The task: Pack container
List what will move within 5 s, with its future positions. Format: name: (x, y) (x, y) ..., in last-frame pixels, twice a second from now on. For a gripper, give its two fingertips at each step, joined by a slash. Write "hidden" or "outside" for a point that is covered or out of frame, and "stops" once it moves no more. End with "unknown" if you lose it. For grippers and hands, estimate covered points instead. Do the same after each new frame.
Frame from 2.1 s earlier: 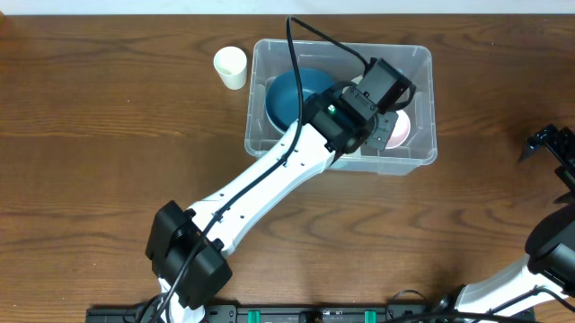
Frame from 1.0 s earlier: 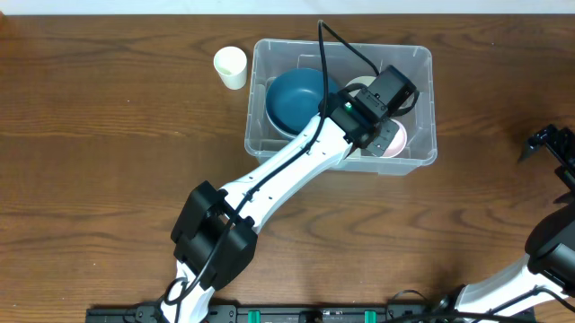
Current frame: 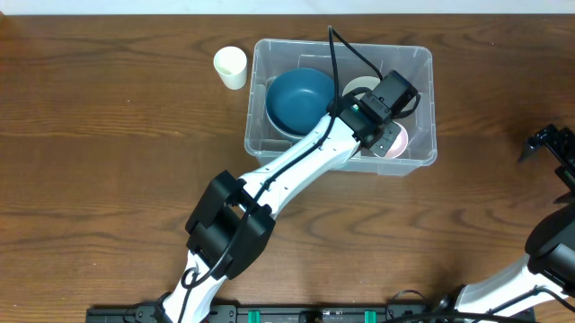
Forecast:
cream white cup: (231, 67) (231, 67) (231, 67) (231, 67) (231, 67) (231, 67) (231, 67) (231, 67) (230, 71) (226, 69) (235, 48)
robot's left gripper: (379, 128)/(380, 129) (379, 129)/(380, 130) (378, 133)/(381, 135) (375, 124)/(385, 130) (344, 43)/(377, 56) (160, 31)/(204, 21) (175, 62)/(210, 52) (190, 73)/(221, 63) (206, 76)/(220, 72) (220, 82)/(221, 82) (192, 20)/(193, 19)

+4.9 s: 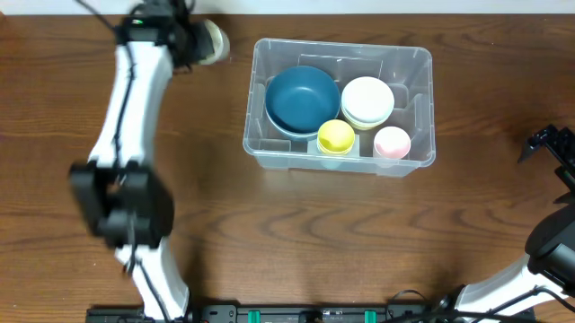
cream white cup: (208, 42) (345, 70) (405, 109) (399, 113) (393, 120) (390, 127) (391, 139) stops
robot's left gripper: (196, 38)/(196, 37) (334, 49)/(335, 50) (395, 95)/(396, 96) (390, 102)/(392, 102) (384, 113)/(385, 114) (381, 119)/(382, 120) (376, 121)/(382, 124) (367, 112)/(393, 123) (233, 76)/(283, 84) (145, 186)/(203, 197) (121, 277)/(175, 289)

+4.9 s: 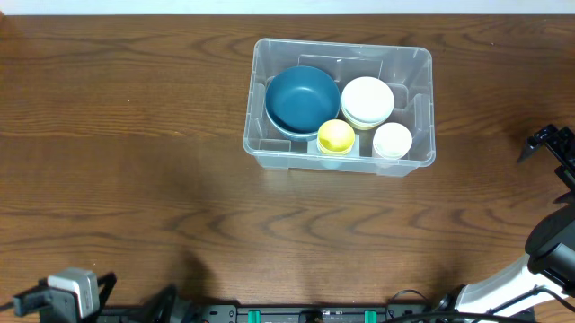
robot's left gripper: (121, 267)/(175, 280) (126, 250)/(182, 269) (149, 189)/(202, 195) (159, 178)/(209, 186) (163, 175)/(213, 186) (170, 177)/(217, 188) stops
robot's right gripper: (520, 160)/(555, 200) (520, 160)/(555, 200) (520, 160)/(555, 200) (520, 160)/(555, 200) (520, 160)/(555, 200) (520, 160)/(555, 200) (520, 160)/(555, 200) (520, 160)/(555, 200) (520, 160)/(555, 200) (541, 127)/outside (533, 196)/outside

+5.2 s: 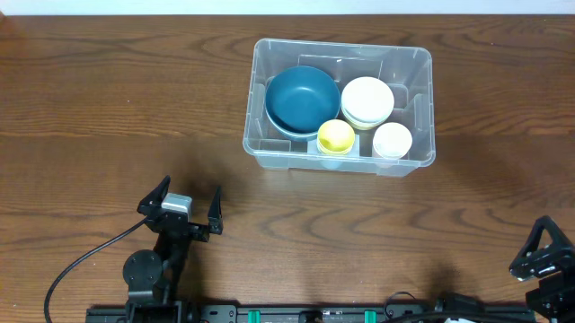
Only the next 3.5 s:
robot's right gripper: (538, 213)/outside (468, 162)/(532, 160) (418, 179)/(477, 164) (407, 178)/(461, 164) (401, 186)/(449, 174) stops

